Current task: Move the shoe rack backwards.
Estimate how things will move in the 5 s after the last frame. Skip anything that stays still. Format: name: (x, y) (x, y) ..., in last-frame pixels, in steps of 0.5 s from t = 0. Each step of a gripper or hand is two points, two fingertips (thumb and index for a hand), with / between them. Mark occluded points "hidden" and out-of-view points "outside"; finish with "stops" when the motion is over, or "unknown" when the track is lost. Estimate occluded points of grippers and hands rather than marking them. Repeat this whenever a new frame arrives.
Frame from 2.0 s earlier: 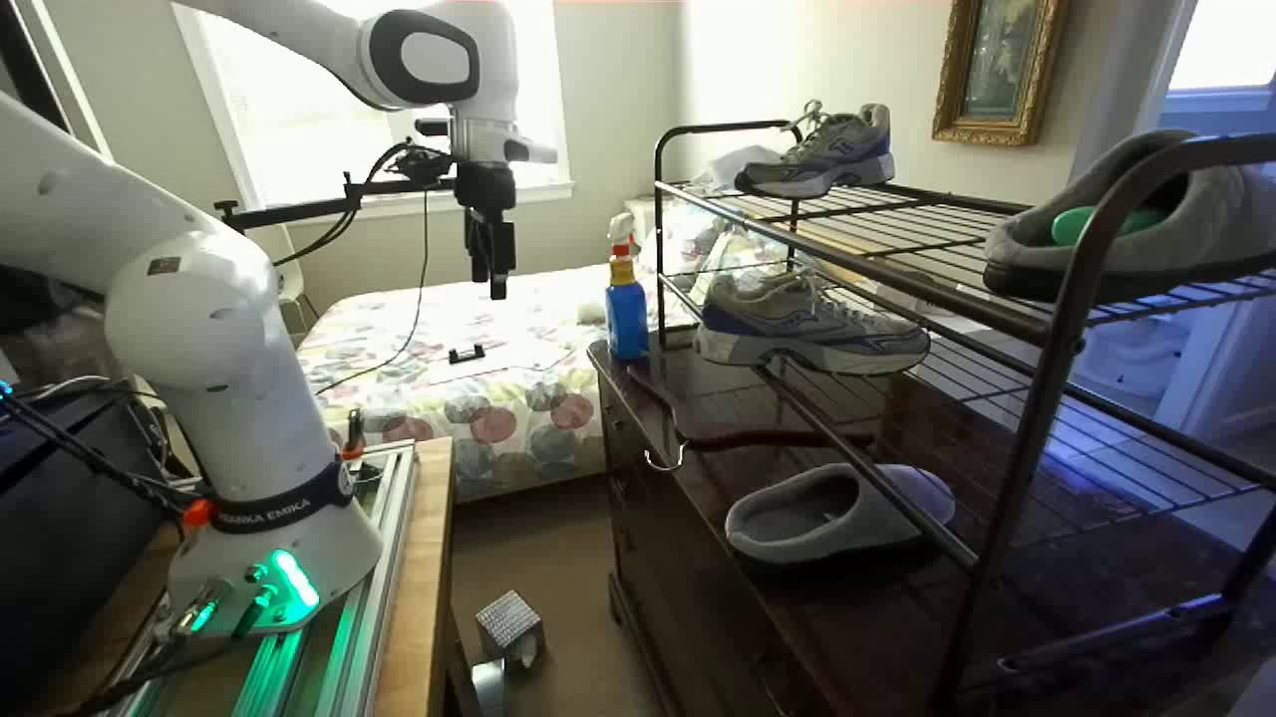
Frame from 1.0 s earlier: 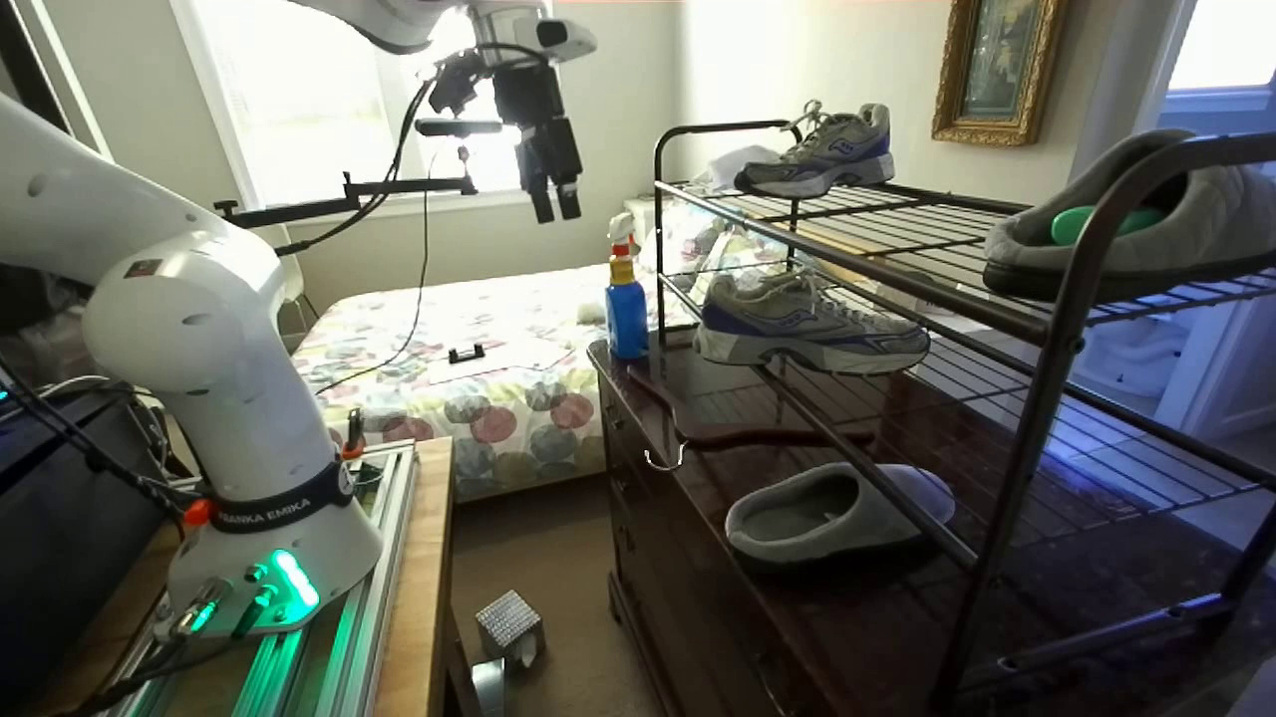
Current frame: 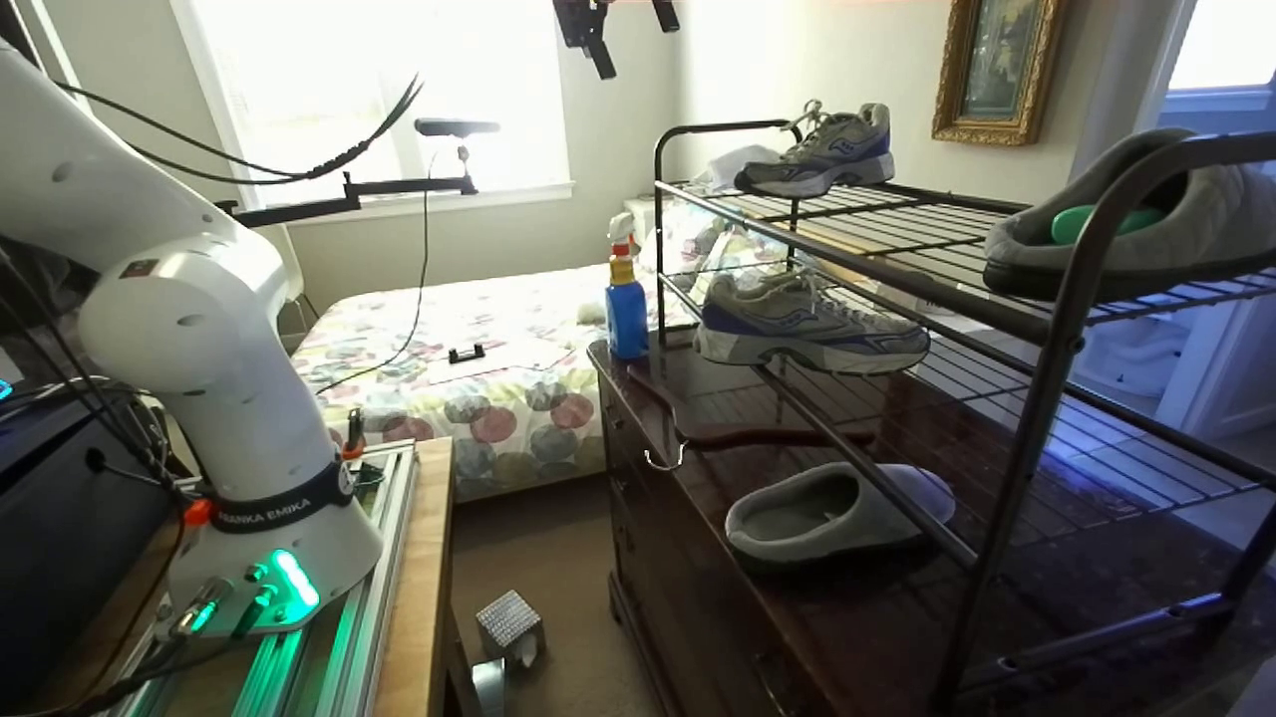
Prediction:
gripper: (673, 30)/(615, 76) (712, 15)/(646, 64) (800, 10)/(707, 56) (872, 25)/(785, 65) (883, 29)/(797, 67) (958, 68)/(873, 95) (997, 146)/(918, 160) (991, 187)/(916, 194) (998, 189)/(922, 197) (1008, 233)/(932, 239) (1015, 265)/(939, 270)

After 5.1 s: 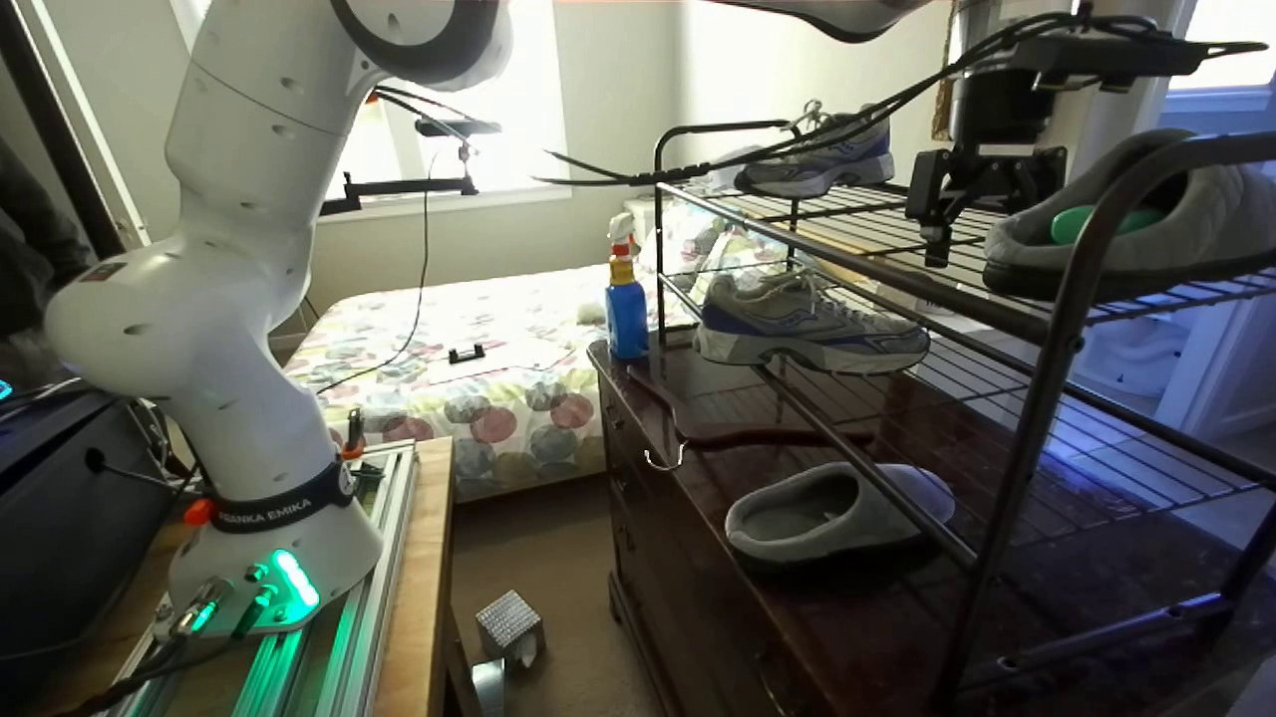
gripper: (1017, 264)/(941, 269) (1017, 254)/(957, 260) (1013, 255)/(958, 260) (1013, 255)/(958, 259) (1019, 252)/(966, 257) (1027, 249)/(976, 254) stops

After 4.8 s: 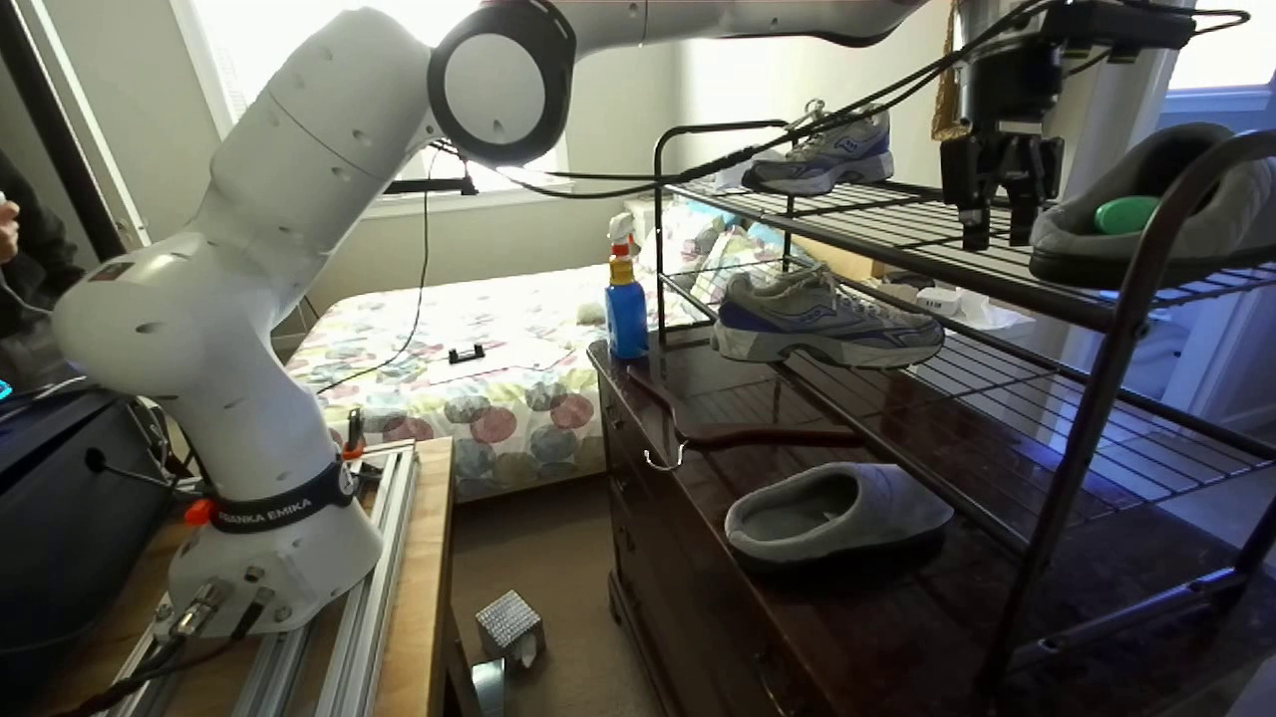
human hand: (4, 197)/(16, 209) (12, 199)/(32, 211) outside outside outside outside outside outside outside (14, 203)/(34, 213) (25, 203)/(46, 212)
gripper: (1023, 248)/(980, 251) (1020, 249)/(979, 251) (1020, 249)/(979, 251) (1005, 233)/(945, 235) (1011, 241)/(930, 239) (1012, 241)/(943, 238) (1019, 260)/(934, 257) (1007, 270)/(951, 270) (1010, 269)/(964, 270) (1018, 266)/(974, 269) (1022, 264)/(979, 268)

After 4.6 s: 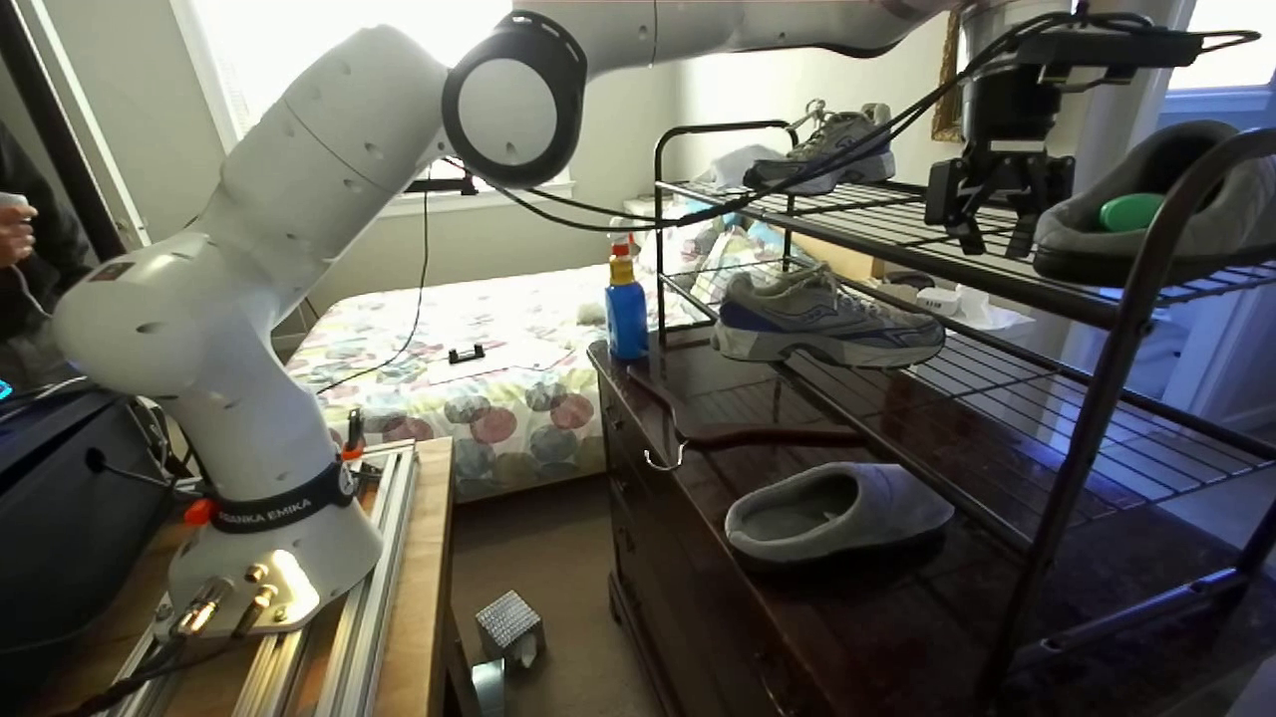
human hand: (14, 203)/(34, 213) (27, 202)/(49, 212) (41, 202)/(64, 210) (51, 200)/(73, 208) outside outside outside outside outside outside outside

